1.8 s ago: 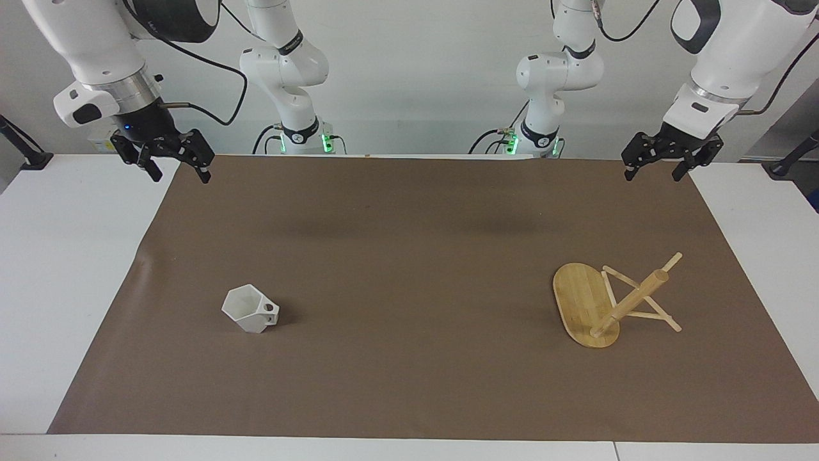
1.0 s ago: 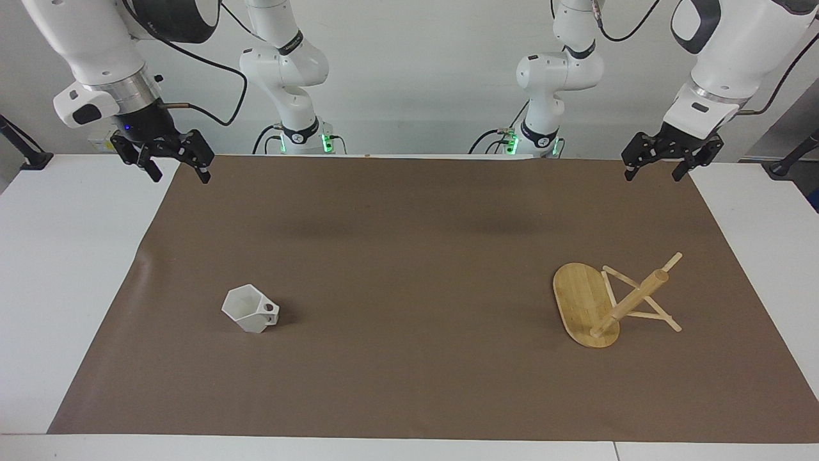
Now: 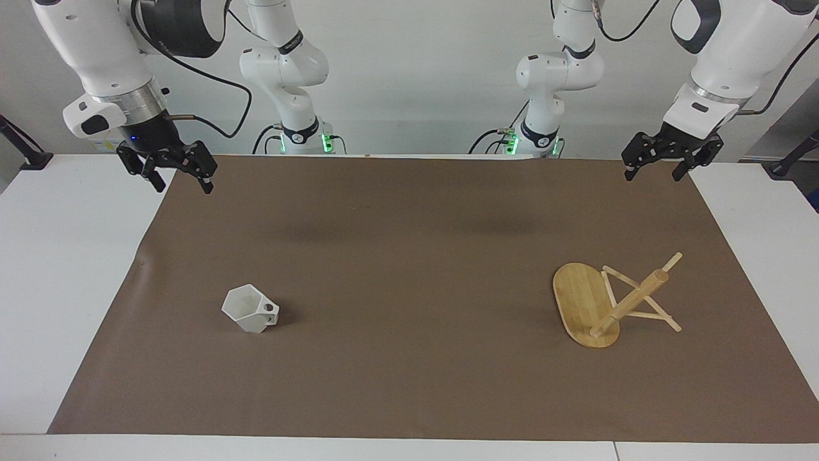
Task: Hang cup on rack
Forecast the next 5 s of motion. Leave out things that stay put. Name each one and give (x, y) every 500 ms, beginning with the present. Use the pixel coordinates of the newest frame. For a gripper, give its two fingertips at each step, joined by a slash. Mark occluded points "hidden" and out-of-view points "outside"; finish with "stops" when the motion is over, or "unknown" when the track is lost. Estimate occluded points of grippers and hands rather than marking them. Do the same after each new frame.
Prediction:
white faceted cup: (250, 309) (250, 309) (250, 309) (250, 309) (250, 309) (250, 309) (250, 309) (250, 310) (248, 311) (246, 293) (248, 249)
robot's right gripper: (164, 190)/(208, 191) (170, 208)/(213, 209) (179, 239)/(220, 241) (183, 276)/(223, 278) (195, 299)/(236, 300) (205, 312)/(244, 313) (207, 313)/(243, 314) (225, 315)/(230, 315) (226, 315)/(229, 315) (227, 302)/(230, 302) (223, 254)/(226, 254)

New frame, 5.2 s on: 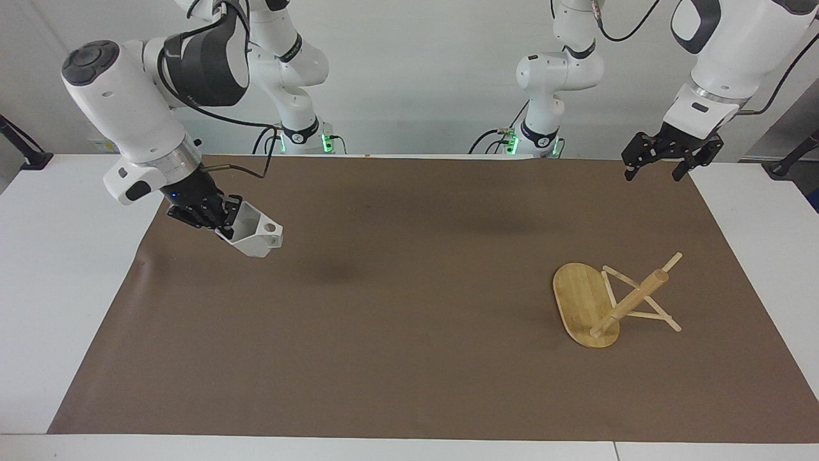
white faceted cup: (251, 229) (276, 192) (324, 175) (373, 169) (411, 163) (444, 164) (460, 163) (472, 163) (482, 163) stops
robot's left gripper: (631, 176)/(675, 175) (629, 175)/(674, 176) (595, 168)/(636, 186) (560, 157)/(594, 188) (526, 146)/(552, 182) (505, 147)/(525, 183) (497, 144)/(519, 180) (486, 149)/(509, 186) (472, 148)/(493, 186) (472, 150)/(493, 187) (478, 153)/(497, 189)
robot's right gripper: (227, 236)/(230, 236) (251, 202)/(254, 201) (300, 188)/(303, 187) (359, 182)/(362, 181) (389, 179)/(392, 177) (422, 179)/(425, 177) (436, 178)/(439, 176) (448, 176)/(450, 175) (459, 176)/(462, 174) stops

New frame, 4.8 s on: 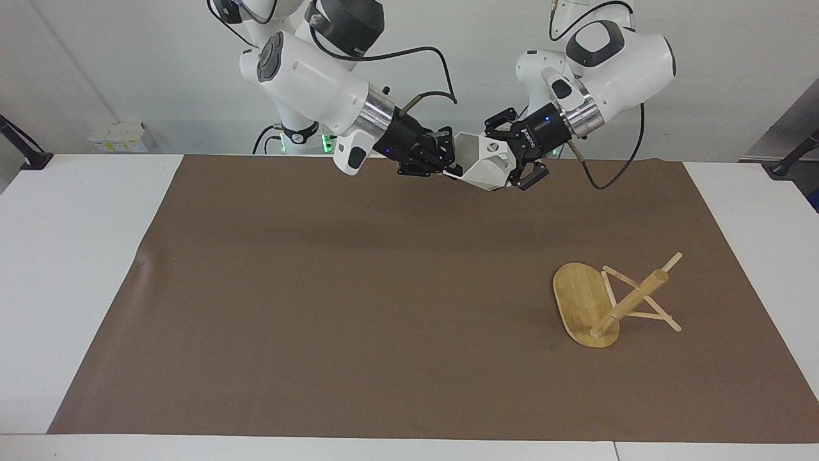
robot's left gripper: (474, 151)/(493, 188) (481, 154)/(500, 190) (482, 154)/(500, 190) (481, 155)/(498, 190) (478, 152)/(494, 187) (477, 147)/(493, 182) (477, 152)/(490, 179) (477, 152)/(490, 179) (477, 152)/(489, 179) (478, 153)/(490, 179) (492, 166)/(506, 192)
robot's right gripper: (457, 175)/(460, 173) (455, 168)/(458, 167) (455, 167)/(457, 166) (457, 166)/(459, 164) (457, 165)/(459, 164) (457, 165)/(459, 164) (457, 165)/(459, 164) (457, 165)/(459, 164) (453, 168)/(463, 162) (436, 172)/(472, 151) (409, 185)/(448, 165)

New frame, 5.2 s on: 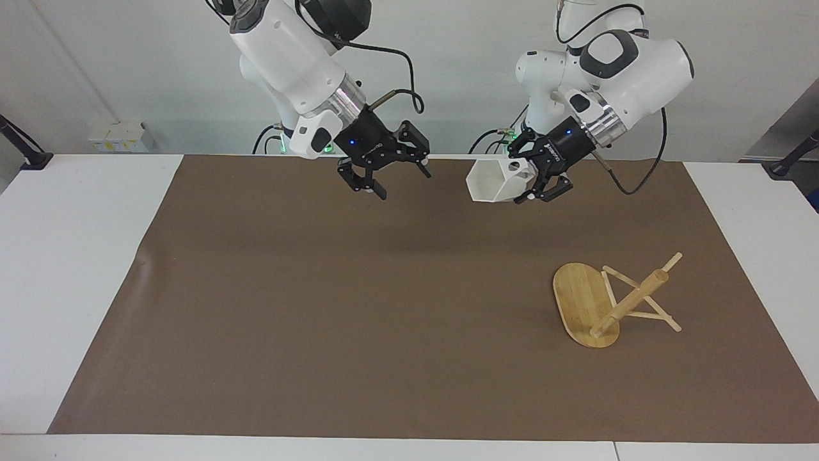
white faceted cup: (500, 179) (518, 208) (531, 225) (561, 244) (568, 260) (574, 271) (587, 277) (597, 283) (606, 287) (609, 291) (610, 297)
robot's left gripper: (500, 176)/(517, 201) (515, 192)/(539, 213) (523, 209)/(551, 225) (550, 228)/(582, 241) (552, 244)/(584, 255) (552, 258)/(584, 266) (561, 263)/(592, 268) (570, 271)/(599, 274) (577, 274)/(602, 276) (575, 275)/(603, 277) (575, 270)/(608, 273)
robot's right gripper: (387, 195)/(428, 174) (324, 214)/(370, 200) (214, 225)/(262, 224) (186, 214)/(234, 217) (183, 203)/(231, 204) (178, 195)/(224, 196) (165, 195)/(213, 195) stops

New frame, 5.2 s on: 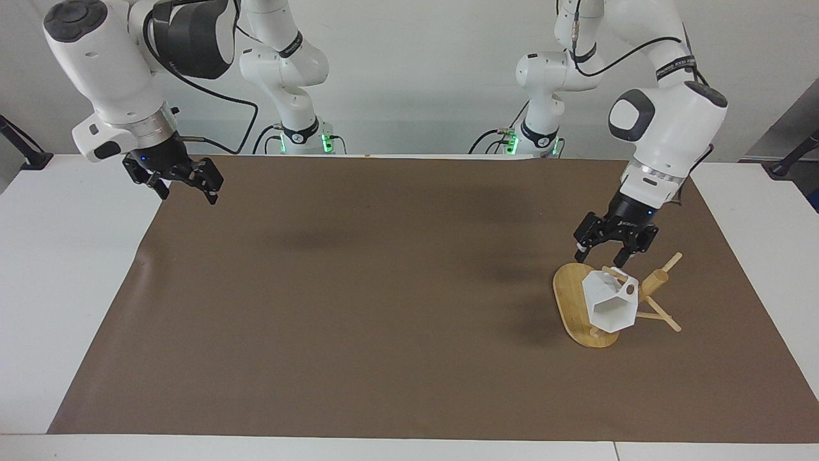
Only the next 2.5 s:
robot's left gripper: (584, 257)/(620, 260) (598, 206)/(640, 209) (607, 183)/(652, 186) (613, 183)/(659, 186) (619, 182)/(664, 184) (621, 181)/(667, 182)

